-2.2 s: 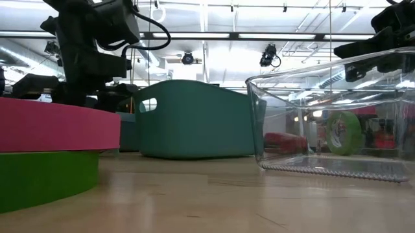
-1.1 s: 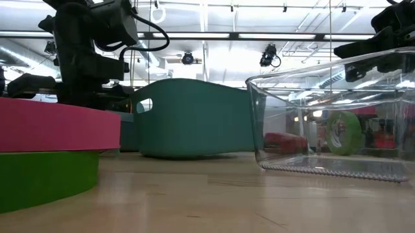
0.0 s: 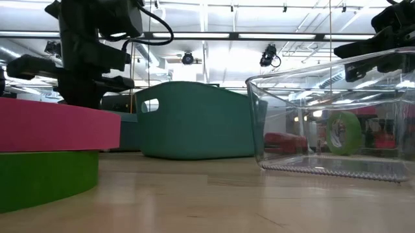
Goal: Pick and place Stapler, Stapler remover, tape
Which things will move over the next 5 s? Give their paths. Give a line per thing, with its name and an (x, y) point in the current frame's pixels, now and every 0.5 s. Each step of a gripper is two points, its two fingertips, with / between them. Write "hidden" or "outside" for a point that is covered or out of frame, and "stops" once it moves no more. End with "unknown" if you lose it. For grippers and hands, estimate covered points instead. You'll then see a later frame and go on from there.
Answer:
grey stapler: hidden hidden hidden (109, 104) (114, 102) (118, 101) (123, 99) (128, 96) (122, 101) (117, 106) (119, 110)
robot's left gripper: (87, 129)/(87, 129) (77, 124)/(77, 124) (84, 107)/(84, 107) (111, 93)/(111, 93) (116, 91)/(116, 91) (123, 90)/(123, 90) (125, 88)/(125, 88) (132, 89)/(132, 89) (125, 93)/(125, 93) (118, 95)/(119, 95) (118, 94)/(119, 95)

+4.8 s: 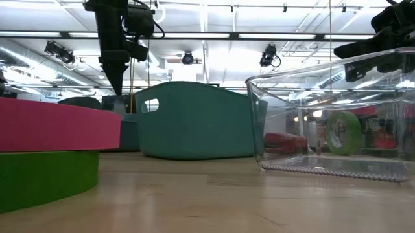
robot's left gripper: (118, 95)/(119, 95) (120, 95)/(121, 93) (128, 88)/(126, 83) (119, 72)/(110, 62) (114, 58)/(101, 44) (104, 57)/(90, 44) (86, 59)/(69, 38) (88, 94)/(60, 70) (80, 122)/(49, 101) (75, 139)/(44, 124) (62, 143)/(43, 134)
robot's right gripper: (336, 52)/(335, 53) (336, 52)/(335, 53) (336, 52)/(335, 53) (336, 52)/(335, 53) (336, 52)/(335, 53) (336, 52)/(335, 53) (336, 52)/(335, 53) (344, 49)/(342, 50) stops

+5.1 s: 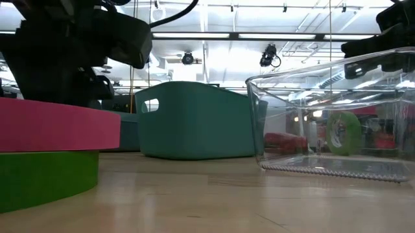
pink tape roll: (52, 126) (63, 63) (144, 24) (213, 22) (252, 19) (257, 12) (263, 3) (265, 0) stops
robot's left gripper: (62, 142)/(45, 134) (71, 116)/(64, 108) (158, 60)/(157, 52) (211, 47)/(214, 41) (239, 36)/(243, 31) (247, 28)/(251, 23) (254, 17)/(258, 11) (259, 9)/(262, 2) (261, 4)/outside stops
robot's right gripper: (344, 49)/(342, 50) (344, 49)/(342, 50) (343, 49)/(342, 50) (344, 49)/(342, 50) (343, 45)/(341, 46) (330, 29)/(329, 30) (331, 11)/(326, 22) outside/(318, 16) outside outside outside

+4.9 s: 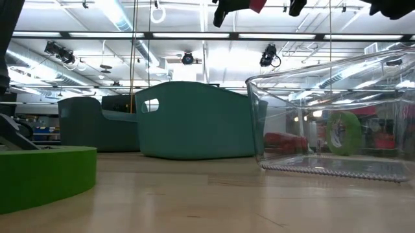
pink tape roll: (263, 0) (263, 0) (264, 0) (268, 3) (288, 16) (307, 29) (322, 54) (335, 81) (342, 113) (336, 149) (338, 159)
robot's left gripper: (261, 3)/outside (261, 3)/outside (260, 6)/outside (256, 10)/outside outside (241, 4)/outside (240, 4)/outside (240, 4)/outside (240, 5)/outside (238, 8)/outside (219, 37)/(228, 24)
robot's right gripper: outside outside outside outside outside (321, 4)/(310, 14) (370, 30)/(352, 42) (375, 35)/(344, 56) (378, 33)/(341, 58) (359, 43)/(328, 63) (333, 23)/(310, 43)

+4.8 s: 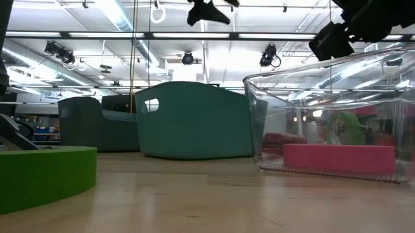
robot's left gripper: (229, 23)/(237, 7) (212, 50)/(221, 37) (205, 32)/(201, 14) outside (134, 8)/outside (84, 40)/(69, 5) (29, 89)/(6, 58) (15, 109)/outside outside outside (2, 127)/outside
robot's right gripper: (347, 31)/(319, 52) (318, 7)/(303, 25) (319, 2)/(305, 21) (319, 2)/(305, 21) (320, 2)/(305, 20) (320, 2)/(305, 20) (321, 6)/(306, 24) (323, 16)/(309, 33) (321, 19)/(307, 35) stops

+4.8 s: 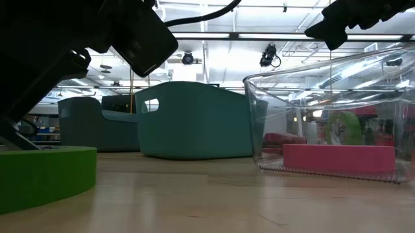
black and metal staple remover: (14, 146) (14, 146) (13, 146) (5, 147) (47, 116) (122, 64) (164, 59) (181, 61) (182, 62) (176, 62) (166, 60)
robot's left gripper: outside outside (1, 126)/outside outside (9, 79)/outside (113, 40)/(121, 20) (154, 46)/(165, 35) (174, 53)/(184, 45) (172, 62)/(182, 58) (167, 64)/(175, 61) (160, 50)/(168, 48)

